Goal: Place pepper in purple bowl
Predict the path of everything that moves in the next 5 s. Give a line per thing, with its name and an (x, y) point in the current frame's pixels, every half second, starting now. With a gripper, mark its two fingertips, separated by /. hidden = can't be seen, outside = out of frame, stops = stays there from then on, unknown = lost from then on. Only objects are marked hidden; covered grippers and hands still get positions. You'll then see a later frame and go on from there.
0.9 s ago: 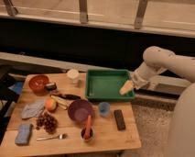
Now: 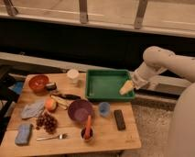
robot's right gripper: (124, 92)/(138, 87) (124, 92)/(138, 87) (123, 93)/(136, 88) (110, 100)/(124, 93) (94, 110)/(108, 101) (93, 111)/(107, 102) (92, 113)/(106, 105) (89, 118)/(103, 110) (83, 126)/(96, 118) (79, 127)/(92, 119) (80, 126)/(89, 121)

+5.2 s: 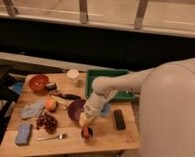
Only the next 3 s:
long red-orange pepper: (86, 129) (89, 125) (93, 111) (87, 103) (79, 105) (77, 108) (77, 107)
robot's right gripper: (82, 125)/(87, 122) (87, 118)/(88, 117) (91, 105)/(92, 105) (87, 93)/(88, 93) (76, 98)/(79, 96) (71, 103)/(81, 98) (70, 103)/(82, 98)

